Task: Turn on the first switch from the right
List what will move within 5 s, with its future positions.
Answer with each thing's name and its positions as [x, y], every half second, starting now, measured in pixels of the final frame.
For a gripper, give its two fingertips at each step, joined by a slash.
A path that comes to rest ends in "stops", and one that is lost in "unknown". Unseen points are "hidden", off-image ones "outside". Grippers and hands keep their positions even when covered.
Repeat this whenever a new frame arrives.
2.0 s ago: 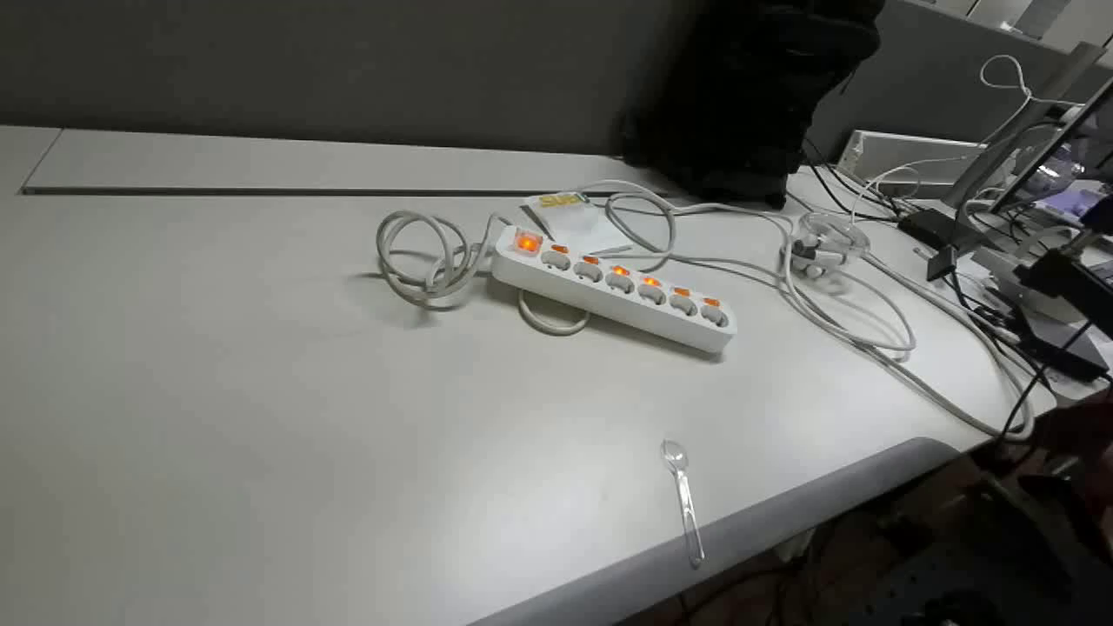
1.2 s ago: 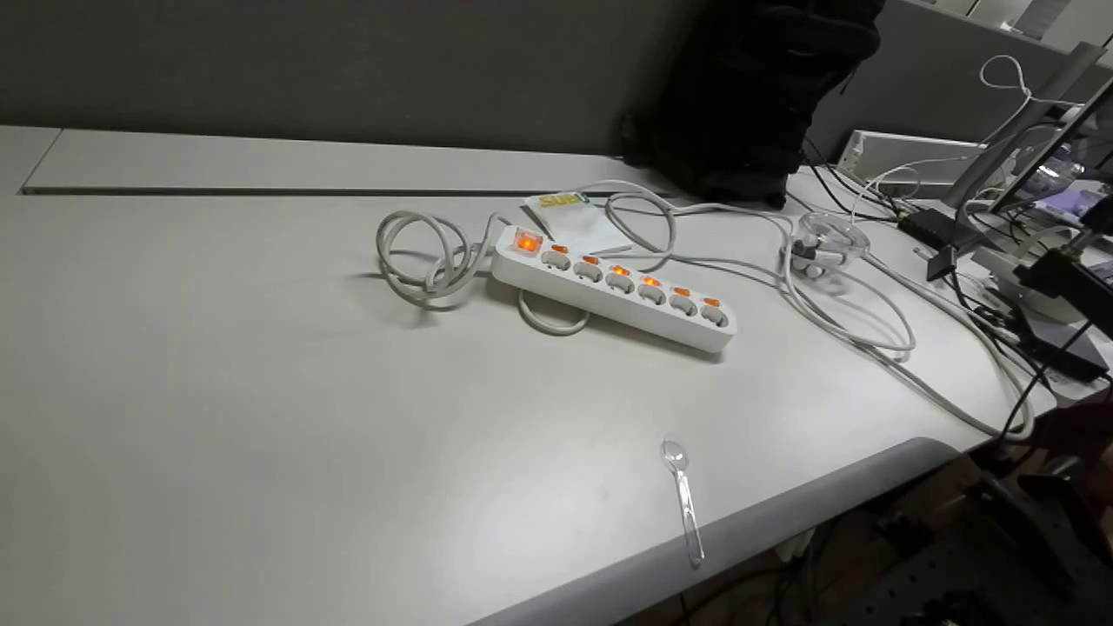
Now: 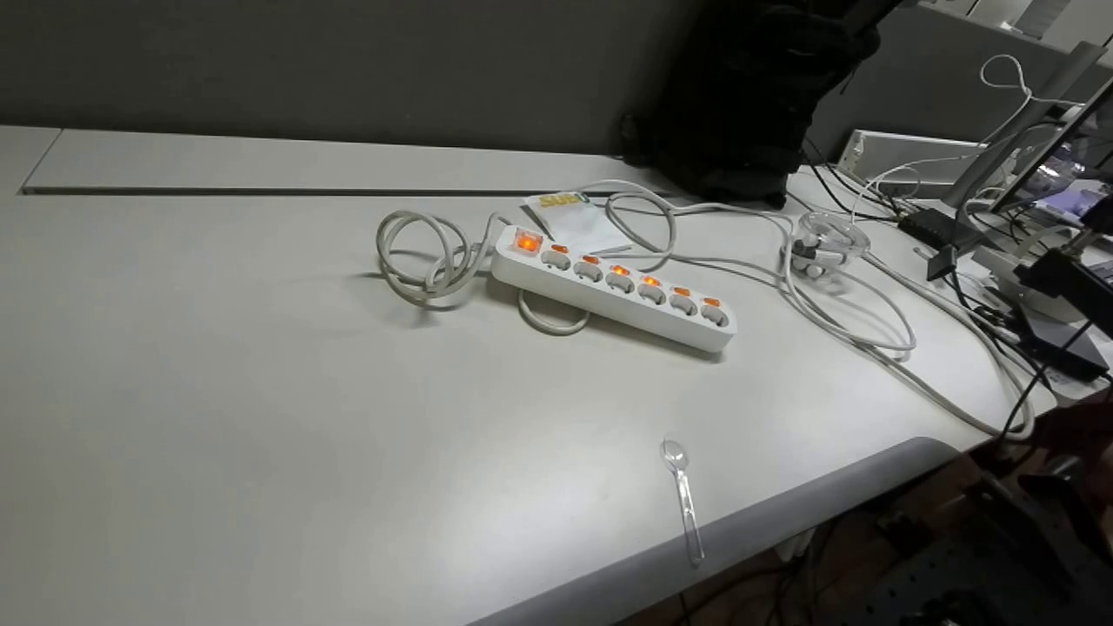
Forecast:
gripper: [850, 24]/outside [813, 128]/[812, 127] [814, 167]/[813, 166] [809, 165]/[809, 165] [775, 184]/[774, 183] [746, 222]/[745, 222] [727, 253]/[726, 253] [725, 259]/[724, 258] [721, 260]/[720, 260] [720, 268]/[719, 268] [734, 277]/[734, 277]

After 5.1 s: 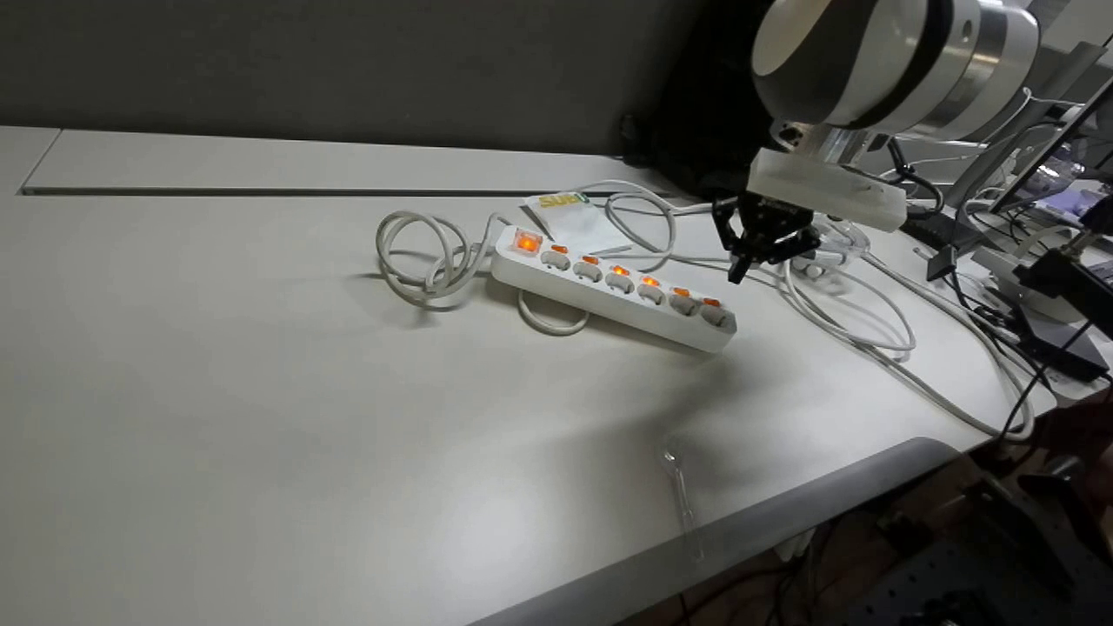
gripper: [735, 279]/[735, 278] [734, 297]/[733, 297] [720, 300]/[719, 300] [716, 299]/[715, 299] [723, 296]/[722, 296] [719, 293]/[718, 293] [718, 296]/[717, 296] stops

